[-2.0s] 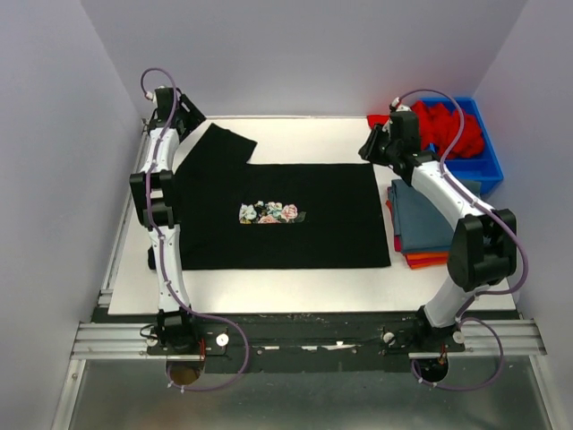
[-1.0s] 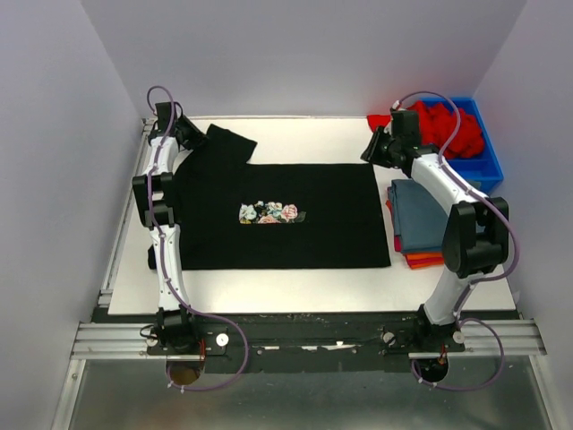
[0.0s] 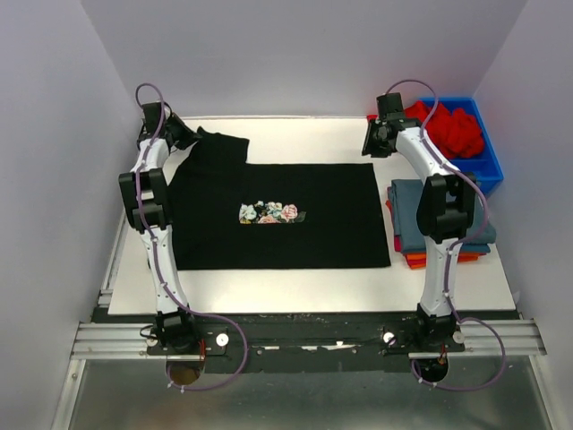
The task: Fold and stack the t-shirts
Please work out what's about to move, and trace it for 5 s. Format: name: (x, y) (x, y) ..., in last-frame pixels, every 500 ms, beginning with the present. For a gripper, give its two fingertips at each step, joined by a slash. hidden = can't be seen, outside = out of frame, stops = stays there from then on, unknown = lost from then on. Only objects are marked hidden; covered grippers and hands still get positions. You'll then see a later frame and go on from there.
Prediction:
black t-shirt with floral print: (270, 210) (270, 210) (270, 210) (270, 210) (270, 210) (270, 209) (270, 211) (269, 213) (267, 220) (267, 226) (269, 228)
robot's left gripper: (199, 137)/(199, 137) (205, 136)/(205, 136) (203, 136)/(203, 136) (203, 137)/(203, 137) (203, 137)/(203, 137) (200, 128)/(200, 128) (201, 140)/(201, 140) (195, 143)/(195, 143) (188, 153)/(188, 153) (170, 170)/(170, 170) (163, 199)/(163, 199)
robot's right gripper: (365, 154)/(372, 156) (369, 159)/(376, 160) (367, 161)/(380, 164) (369, 163)/(375, 165) (371, 167)/(371, 167) (376, 157)/(376, 157) (377, 165)/(377, 165) (380, 173)/(380, 173) (386, 184)/(386, 184) (387, 198)/(387, 198) (387, 210)/(387, 210)

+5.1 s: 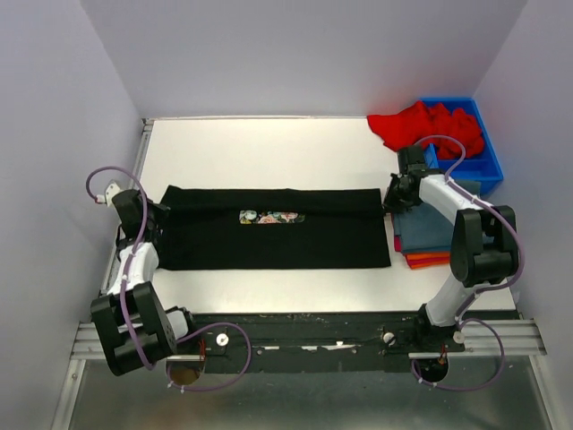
robot's left gripper: (163, 205)/(163, 205) (169, 223)/(169, 223) (168, 227)/(168, 227) (169, 247)/(177, 234) (167, 221)/(176, 210) (173, 196)/(176, 191) (180, 198)/(180, 198) (178, 197)/(178, 197) (177, 197)/(177, 197) (177, 197)/(177, 197) (174, 193)/(176, 192)
robot's right gripper: (387, 211)/(387, 211) (388, 213)/(388, 213) (388, 214)/(388, 214) (379, 206)/(395, 214) (340, 186)/(351, 189) (266, 198)/(274, 198) (234, 200)/(240, 200) (225, 218)/(230, 219) (232, 227)/(233, 227) (241, 231)/(247, 231) (219, 201)/(226, 201)

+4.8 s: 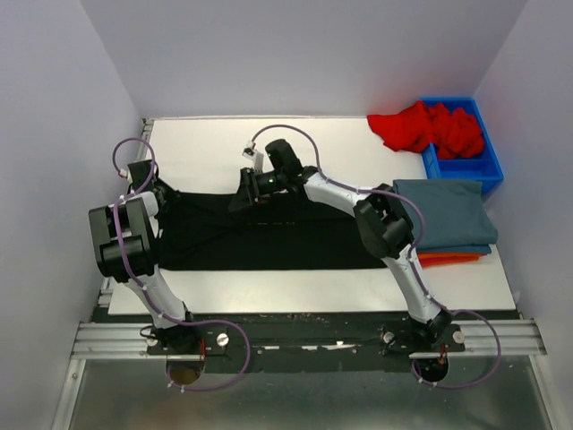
robot's left gripper: (177, 197)/(177, 197) (187, 192)/(189, 190) (192, 197)/(194, 196) (192, 197)/(194, 195) (192, 197)/(194, 196) (192, 197)/(194, 196) (188, 193)/(190, 191) (191, 208)/(193, 207) (191, 203)/(193, 201) (191, 204)/(193, 202) (198, 215)/(201, 212)
robot's right gripper: (229, 212)/(236, 211) (218, 208)/(226, 209) (215, 216)/(222, 217) (219, 223)/(222, 223) (227, 230)/(229, 231) (242, 247)/(249, 247) (218, 221)/(225, 219) (208, 229)/(218, 229) (208, 249)/(217, 249) (220, 288)/(228, 284) (226, 251)/(226, 251)

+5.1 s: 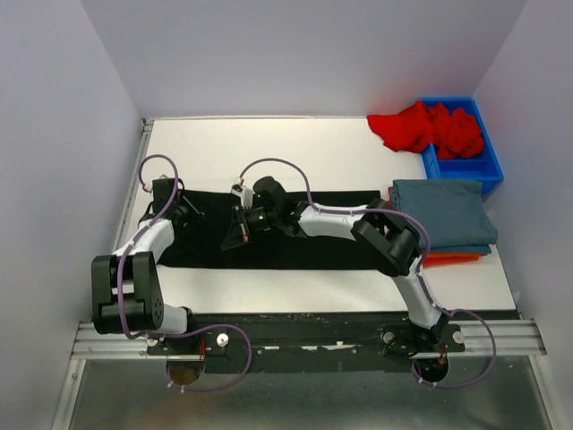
black t-shirt with floral print: (270, 229) (270, 229) (270, 229) (270, 230) (270, 230) (270, 230) (270, 230) (273, 227) (280, 225) (294, 225) (301, 221)
robot's left gripper: (200, 219)/(203, 217) (209, 222)/(211, 221) (208, 240)/(208, 239) (186, 266)/(186, 265) (174, 259)/(175, 259) (180, 239)/(180, 239) (188, 237)/(188, 237) (192, 227)/(192, 227) (209, 195)/(209, 195) (275, 152)/(275, 152) (294, 146)/(294, 146)
robot's right gripper: (222, 249)/(222, 249) (225, 246)/(225, 246) (229, 247)/(229, 247) (229, 247)/(229, 247) (232, 247)/(232, 247) (261, 223)/(261, 223) (351, 251)/(351, 251) (357, 260)/(357, 260) (331, 267)/(331, 267) (262, 282)/(262, 282) (317, 240)/(317, 240)

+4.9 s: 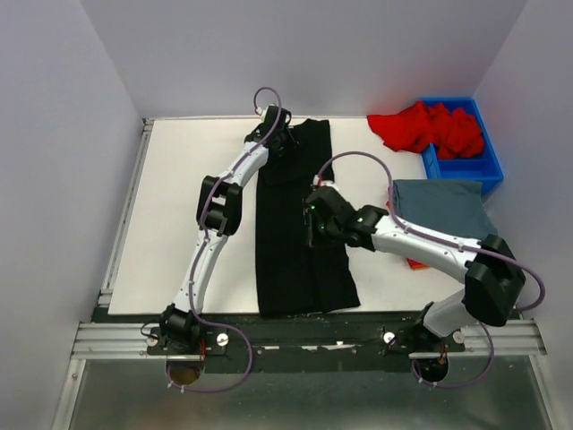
black t-shirt with floral print: (301, 221) (301, 221) (301, 221) (301, 221) (301, 221) (301, 221) (300, 216) (299, 204) (298, 193) (298, 186) (297, 180)
robot's left gripper: (294, 147)/(294, 147) (286, 138)/(300, 133) (260, 200)/(281, 195) (247, 272)/(265, 266) (252, 300)/(267, 295) (264, 307)/(267, 305) (262, 305)/(262, 305) (267, 286)/(267, 286) (260, 215)/(260, 215) (259, 192)/(259, 192) (254, 181)/(263, 175)
robot's right gripper: (307, 241)/(307, 241) (340, 270)/(348, 270) (357, 296)/(365, 296) (354, 309)/(356, 309) (351, 302)/(356, 302) (354, 303)/(358, 304) (352, 305)/(352, 305) (344, 281)/(344, 281) (339, 218)/(339, 218) (337, 188)/(337, 188) (329, 171)/(340, 175)

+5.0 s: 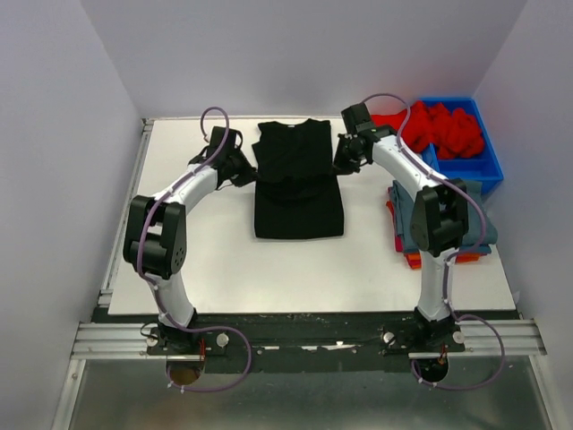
black t-shirt with floral print: (297, 180) (296, 181) (296, 181) (296, 181) (296, 181) (296, 181) (299, 190) (302, 196) (303, 192) (303, 186) (303, 183)
robot's left gripper: (258, 177)/(259, 176) (248, 211)/(263, 201) (257, 232)/(267, 225) (259, 236)/(267, 232) (247, 237)/(258, 232) (263, 237)/(263, 237) (260, 232)/(260, 232) (260, 240)/(260, 240) (259, 176)/(259, 176) (259, 151)/(277, 139) (254, 171)/(272, 161)
robot's right gripper: (333, 173)/(335, 174) (349, 209)/(357, 212) (339, 229)/(347, 231) (341, 234)/(342, 234) (342, 233)/(342, 233) (342, 233)/(342, 233) (349, 228)/(349, 228) (358, 238)/(358, 238) (348, 169)/(348, 169) (337, 141)/(357, 152) (340, 155)/(356, 162)

